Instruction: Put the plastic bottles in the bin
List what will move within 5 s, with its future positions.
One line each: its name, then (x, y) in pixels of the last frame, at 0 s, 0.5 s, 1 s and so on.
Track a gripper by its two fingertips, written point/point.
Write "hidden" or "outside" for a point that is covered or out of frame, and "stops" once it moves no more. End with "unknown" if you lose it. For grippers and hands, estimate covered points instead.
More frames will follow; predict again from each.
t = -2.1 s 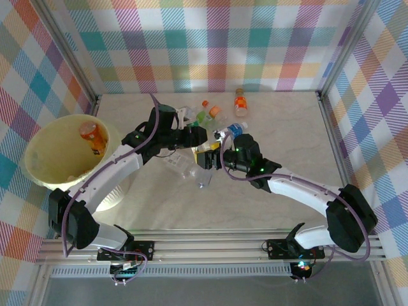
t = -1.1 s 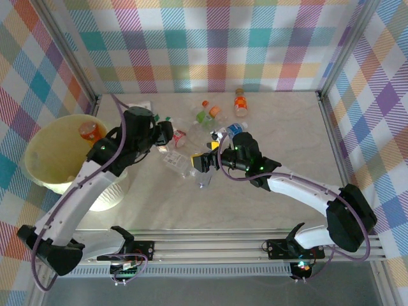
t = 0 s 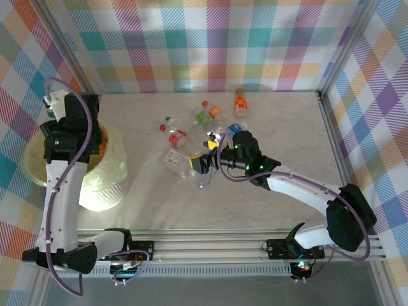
green and white label bottle: (62, 119) hidden hidden (79, 172) stops
robot's left gripper: (48, 126)/(66, 120) (37, 159)/(52, 150) (41, 168)/(58, 157) (41, 163)/(64, 147) (72, 140)/(91, 119) (133, 124)/(155, 111) (173, 149)/(193, 135) (173, 171)/(189, 156) (175, 173)/(190, 158) (165, 172)/(181, 158) (162, 167)/(179, 155)
robot's right gripper: (190, 158)/(203, 145) (190, 160)/(203, 146) (190, 161)/(203, 147) (191, 159)/(205, 145) (199, 157)/(215, 145) (206, 157)/(224, 147) (211, 155)/(231, 148) (214, 158)/(234, 151) stops

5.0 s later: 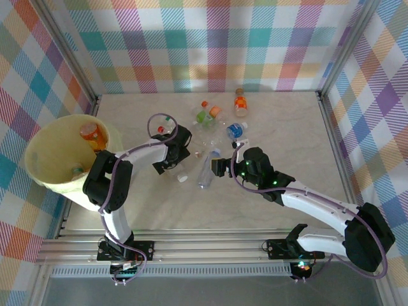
clear square bottle with white label: (174, 163) (174, 163) (171, 160) (157, 147) (114, 142) (71, 137) (59, 141) (65, 149) hidden hidden hidden
large orange bottle: (94, 138) (94, 138) (94, 138) (94, 138) (94, 138) (94, 138) (94, 138) (94, 138) (87, 148) (78, 161) (78, 161)
robot's left gripper: (162, 166)/(180, 154) (165, 165)/(180, 156) (164, 159)/(179, 151) (151, 142)/(168, 133) (93, 129)/(110, 116) (51, 146)/(70, 127) (45, 154)/(61, 136) (54, 170)/(71, 147) (55, 167)/(73, 142) (77, 149)/(94, 127) (111, 134)/(126, 118)
robot's right gripper: (213, 160)/(233, 154) (208, 166)/(225, 157) (202, 175)/(215, 158) (202, 177)/(214, 159) (199, 173)/(212, 156) (195, 170)/(207, 155) (194, 171)/(206, 156) (194, 171)/(206, 156) (194, 170)/(207, 156) (200, 158)/(218, 154) (205, 166)/(225, 170)

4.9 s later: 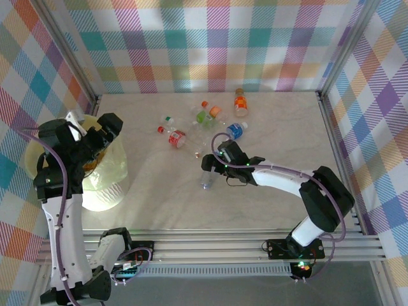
slim clear bluish bottle: (210, 169) (210, 169) (212, 168) (211, 158) (206, 147) (199, 138) (194, 138) (187, 139) (166, 137) (122, 125) hidden
robot's left gripper: (104, 136)/(119, 119) (140, 131)/(156, 119) (159, 133)/(177, 123) (178, 132)/(196, 124) (196, 137)/(213, 132) (197, 138)/(212, 132) (197, 135)/(207, 131) (189, 133)/(199, 130) (160, 125)/(172, 122) (110, 111)/(126, 106) (55, 119)/(70, 111)
robot's right gripper: (205, 163)/(225, 168) (199, 173)/(219, 175) (209, 183)/(223, 183) (215, 183)/(225, 181) (207, 169)/(216, 165) (198, 157)/(207, 153) (190, 163)/(201, 157) (188, 165)/(203, 154) (191, 160)/(209, 148) (193, 159)/(212, 147) (193, 160)/(212, 148)

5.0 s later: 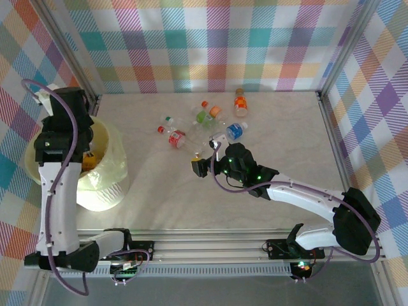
blue label water bottle: (228, 135) (228, 135) (228, 135) (228, 135) (228, 135) (228, 135) (229, 135) (231, 135) (236, 135) (241, 133) (239, 133)
robot's left gripper: (54, 120)/(70, 111) (74, 141)/(89, 129) (76, 141)/(96, 124) (91, 127)/(108, 109) (146, 121)/(163, 111) (169, 127)/(188, 118) (165, 134)/(184, 125) (160, 132)/(181, 125) (163, 134)/(183, 126) (171, 135)/(190, 127) (196, 140)/(213, 134)
robot's right gripper: (193, 160)/(212, 148) (193, 160)/(212, 148) (191, 158)/(211, 149) (194, 156)/(215, 150) (204, 152)/(226, 149) (230, 143)/(247, 154) (221, 129)/(236, 143) (221, 133)/(234, 143) (224, 140)/(235, 147) (230, 140)/(240, 145) (231, 142)/(240, 143)

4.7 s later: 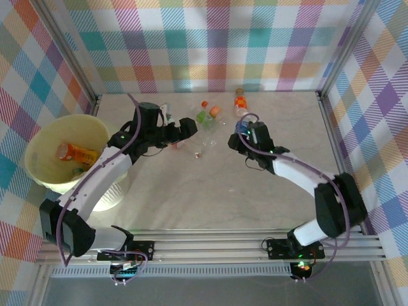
blue label water bottle: (242, 133) (237, 133) (229, 132) (218, 131) (212, 131) (192, 129) (159, 124) hidden (64, 139) (73, 144) (80, 148)
robot's left gripper: (178, 136)/(196, 128) (204, 138)/(220, 134) (211, 131)/(227, 129) (216, 130)/(227, 129) (213, 129)/(223, 128) (196, 127)/(207, 125) (154, 122)/(169, 119) (74, 120)/(92, 110) (44, 141)/(57, 127) (48, 145)/(56, 130) (51, 147)/(61, 125)
robot's right gripper: (231, 140)/(242, 144) (228, 143)/(237, 142) (219, 147)/(226, 143) (210, 147)/(216, 143) (209, 147)/(214, 143) (208, 146)/(220, 139) (220, 140)/(238, 135) (222, 139)/(240, 134) (222, 139)/(240, 135) (221, 141)/(239, 137) (222, 140)/(242, 139)

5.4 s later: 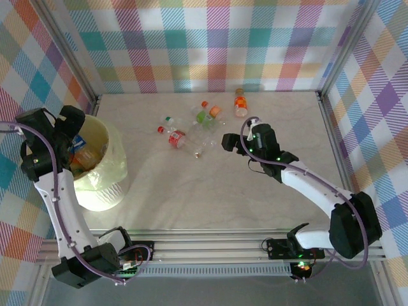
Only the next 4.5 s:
orange label bottle with gold cap: (240, 103) (240, 103) (240, 103) (240, 103) (240, 103) (240, 103) (240, 104) (240, 109) (239, 119) (238, 126)
robot's left gripper: (63, 138)/(75, 114) (107, 116)/(123, 101) (163, 119)/(182, 110) (172, 132)/(192, 124) (170, 135)/(190, 126) (169, 137)/(190, 129) (170, 138)/(191, 130) (174, 140)/(193, 131) (190, 136)/(207, 127) (209, 134)/(223, 126)
robot's right gripper: (226, 138)/(245, 141) (229, 137)/(248, 143) (222, 137)/(241, 142) (227, 116)/(247, 119) (232, 109)/(249, 109) (235, 115)/(249, 114) (236, 118)/(246, 117) (238, 128)/(249, 128) (243, 140)/(254, 139) (227, 148)/(235, 145)

